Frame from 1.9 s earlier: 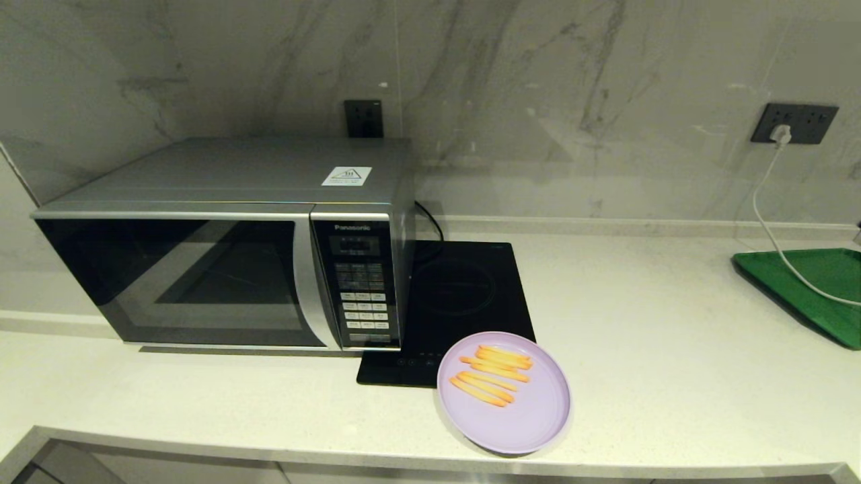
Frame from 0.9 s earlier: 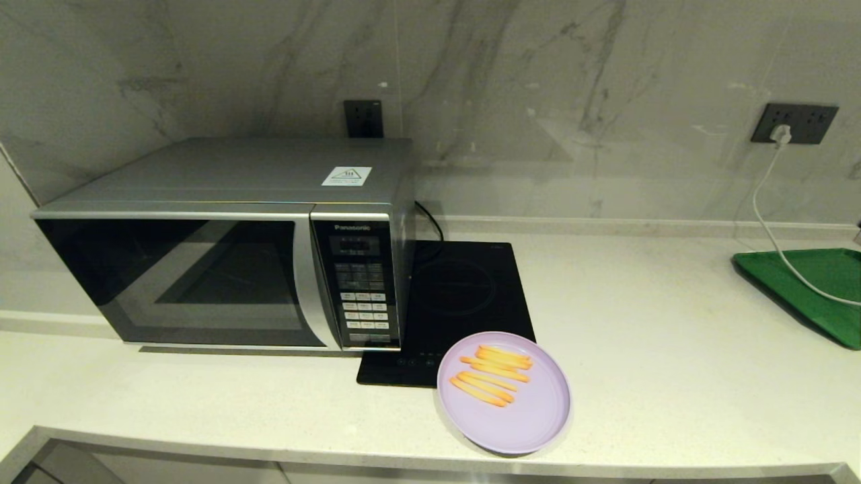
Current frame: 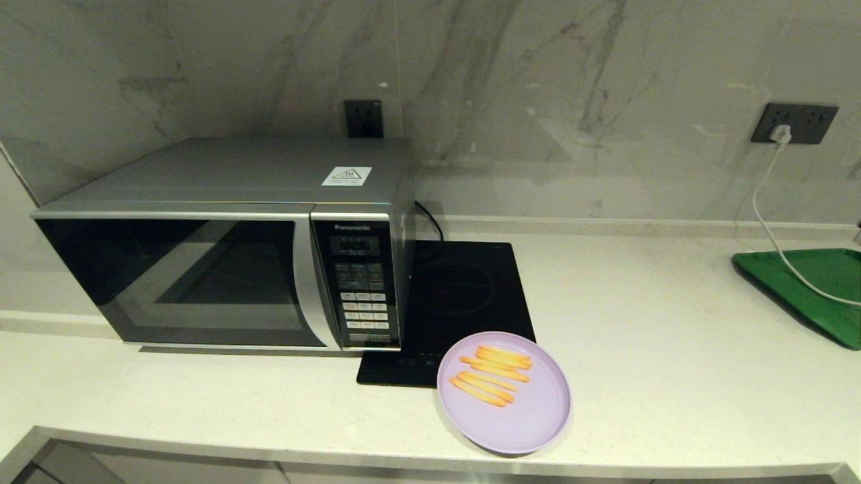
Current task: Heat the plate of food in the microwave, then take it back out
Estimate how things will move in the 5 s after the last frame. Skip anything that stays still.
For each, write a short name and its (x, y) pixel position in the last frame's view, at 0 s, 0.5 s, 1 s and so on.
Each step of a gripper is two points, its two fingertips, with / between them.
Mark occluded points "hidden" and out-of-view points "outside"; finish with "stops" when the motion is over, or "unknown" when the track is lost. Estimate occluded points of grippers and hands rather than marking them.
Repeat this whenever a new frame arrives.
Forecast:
robot's left gripper: outside outside outside outside (202, 429)/(202, 431) (288, 358)/(288, 359) (313, 389)/(313, 390) (295, 387)/(307, 405) (263, 321)/(290, 339) (266, 324)/(296, 337) (277, 319)/(300, 329)

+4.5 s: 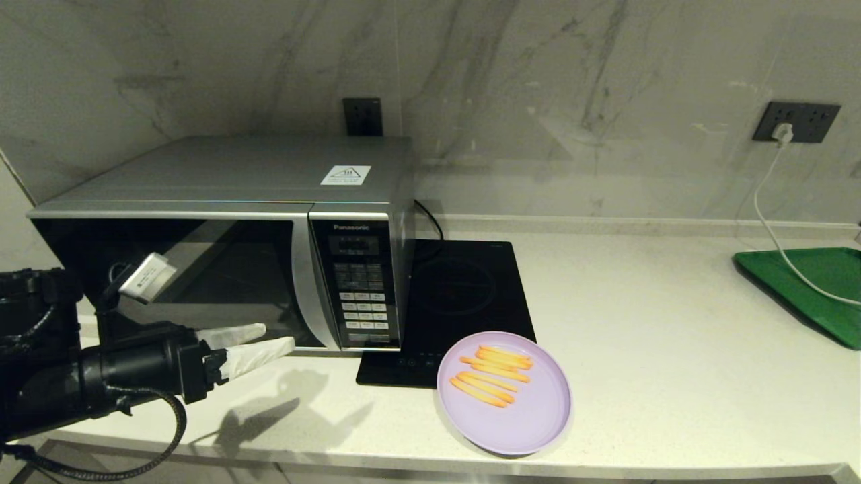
microwave door: (200, 280) (200, 280) (200, 280) (200, 280) (200, 280) (200, 280) (200, 280) (200, 280) (192, 289) (187, 298) (183, 307)
robot's left gripper: (264, 325)/(295, 338) (277, 319)/(300, 330) (277, 305)/(300, 313) (288, 302)/(305, 312) (296, 292)/(310, 306) (313, 296)/(322, 314) (326, 303)/(328, 323) (333, 313)/(331, 335) (332, 338)/(325, 362) (306, 344)/(304, 365) (209, 366)/(218, 390)

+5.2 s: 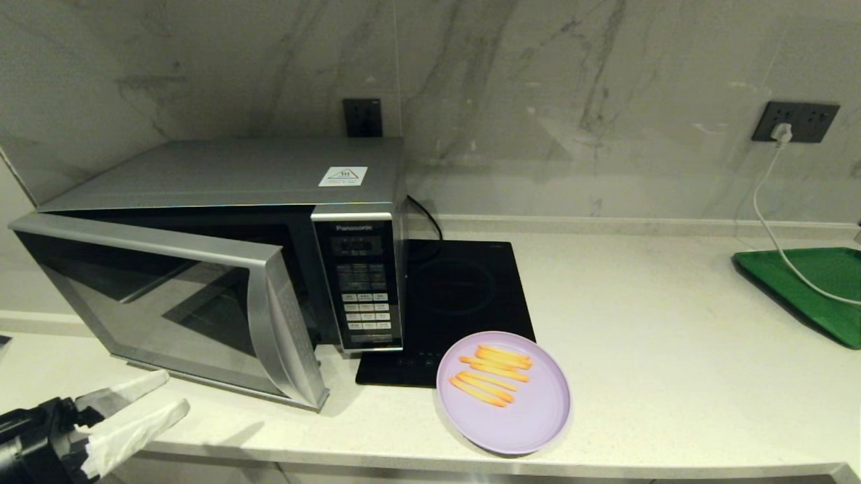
microwave door: (183, 307) (183, 307) (183, 307) (183, 307) (183, 307) (183, 307) (183, 307) (180, 311) (164, 334) (115, 364) (70, 375)
robot's left gripper: (168, 371)/(190, 397) (24, 250)/(57, 252) outside (72, 125)/(75, 126) (178, 165)/(181, 166) (217, 194)/(219, 195) (243, 213)/(245, 214) (255, 229)/(257, 230) (234, 244)/(236, 245) (165, 297)/(167, 297) (99, 317)/(102, 317)

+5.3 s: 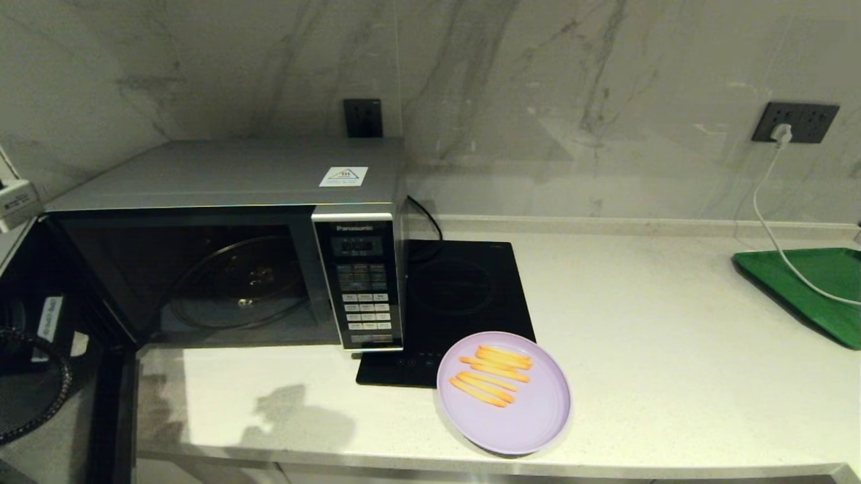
microwave door: (54, 374) (48, 369) (45, 365) (41, 358) (40, 353) stops
robot's left gripper: (74, 335)/(78, 334) (23, 348)/(27, 347) outside outside outside (164, 354)/(166, 353) (303, 407)/(305, 407) (401, 403)/(413, 400) (409, 381)/(454, 376) (404, 372)/(460, 370) (395, 372)/(455, 370)

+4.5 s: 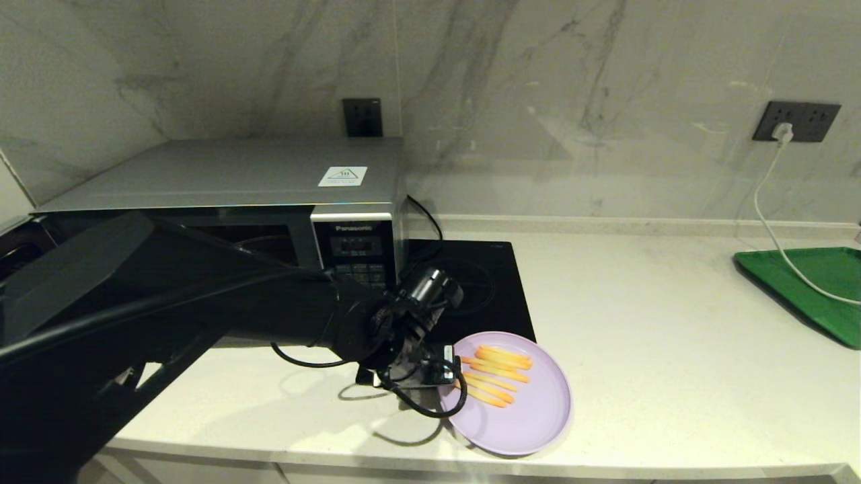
purple plate of fries: (503, 393) (503, 393) (502, 393) (500, 393) (499, 393) (489, 400) (487, 411) (491, 423) (481, 429) (464, 432) (415, 434)
robot's left gripper: (405, 372)/(461, 370) (396, 373)/(456, 370) (386, 371)/(448, 367) (377, 383)/(441, 376) (377, 387)/(442, 382) (389, 396)/(437, 394) (415, 402)/(420, 402) (418, 405)/(421, 405) (425, 395)/(428, 394) (403, 402)/(406, 401) (336, 429)/(339, 428)

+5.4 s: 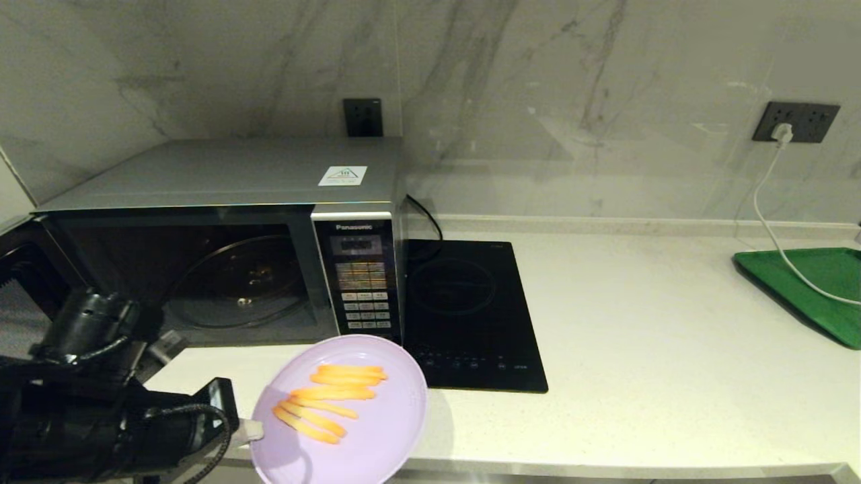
purple plate of fries: (339, 414) (278, 381) (242, 371) (217, 343) (209, 301) (216, 289) (231, 275) (241, 272) (246, 275) (247, 282) (246, 282)
robot's left gripper: (257, 426)/(260, 424) (197, 410)/(200, 407) (167, 407)/(169, 404) (149, 381)/(151, 378) (153, 338)/(154, 336) (169, 324)/(170, 322) (187, 310)/(188, 307) (209, 296)/(210, 294) (216, 303)/(217, 301) (213, 316)/(221, 299) (196, 310)/(214, 264)

